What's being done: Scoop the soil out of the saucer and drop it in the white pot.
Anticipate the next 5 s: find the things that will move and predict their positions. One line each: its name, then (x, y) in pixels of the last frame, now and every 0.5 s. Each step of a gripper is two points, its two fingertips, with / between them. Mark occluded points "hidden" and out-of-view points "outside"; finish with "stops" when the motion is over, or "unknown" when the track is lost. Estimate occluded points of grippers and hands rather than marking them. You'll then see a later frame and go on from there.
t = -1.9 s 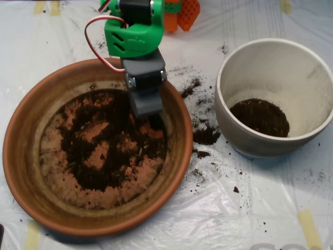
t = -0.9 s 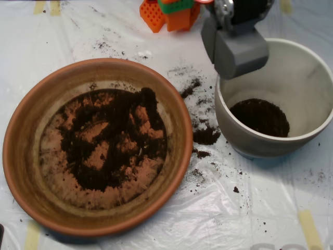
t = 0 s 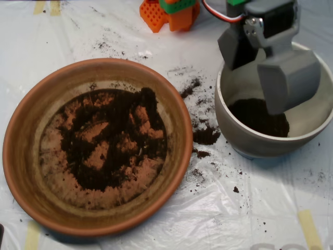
gripper: (256, 75)/(287, 103) (200, 87)/(211, 120) (142, 108)/(140, 157) (125, 118)/(119, 171) (114, 125)/(107, 184) (105, 136)/(99, 188) (108, 136)/(105, 176) (113, 131)/(112, 154) (114, 123)/(114, 124) (130, 111)/(130, 112) (171, 97)/(172, 97)

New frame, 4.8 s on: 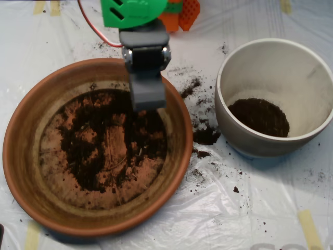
gripper: (144, 103)/(144, 104) (210, 84)/(211, 84) (266, 81)/(270, 82) (264, 84)/(306, 103) (192, 100)/(205, 133) (121, 112)/(110, 158) (110, 114)/(96, 169) (96, 128)/(79, 185) (96, 137)/(87, 184) (92, 137)/(85, 176) (99, 129)/(96, 154)

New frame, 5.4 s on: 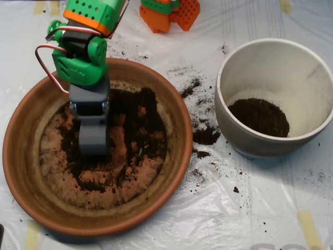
gripper: (97, 127)/(94, 149) (92, 116)/(88, 131) (101, 111)/(101, 111) (133, 111)/(133, 111) (206, 73)/(206, 73) (259, 65)/(292, 83) (240, 69)/(269, 92) (149, 94)/(147, 122) (102, 110)/(88, 143) (83, 124)/(74, 159) (87, 134)/(81, 172)

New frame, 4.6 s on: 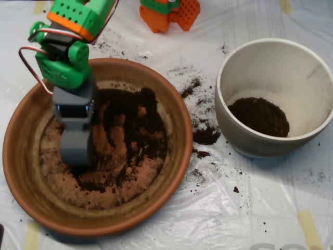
gripper: (84, 127)/(77, 163) (87, 133)/(80, 172) (74, 131)/(71, 156) (76, 122)/(76, 127) (101, 117)/(101, 117) (136, 111)/(136, 112) (186, 82)/(186, 82) (256, 65)/(261, 68) (257, 76)/(285, 92) (200, 83)/(211, 98) (146, 110)/(148, 136)

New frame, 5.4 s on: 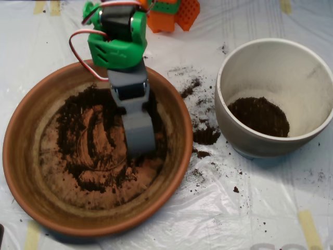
gripper: (132, 109)/(140, 153) (133, 113)/(153, 164) (124, 117)/(137, 145) (120, 111)/(129, 128) (124, 105)/(125, 105) (155, 96)/(155, 97) (194, 73)/(194, 74) (257, 79)/(274, 85) (247, 81)/(296, 108) (193, 82)/(209, 115) (142, 105)/(141, 146)

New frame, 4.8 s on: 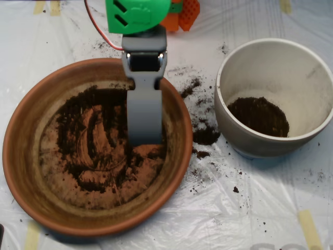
gripper: (147, 101)/(145, 141) (140, 106)/(147, 147) (132, 108)/(135, 148) (114, 105)/(97, 147) (111, 107)/(107, 126) (109, 103)/(108, 106) (127, 102)/(127, 102) (152, 92)/(152, 92) (223, 71)/(223, 71) (269, 62)/(328, 81) (233, 66)/(266, 90)

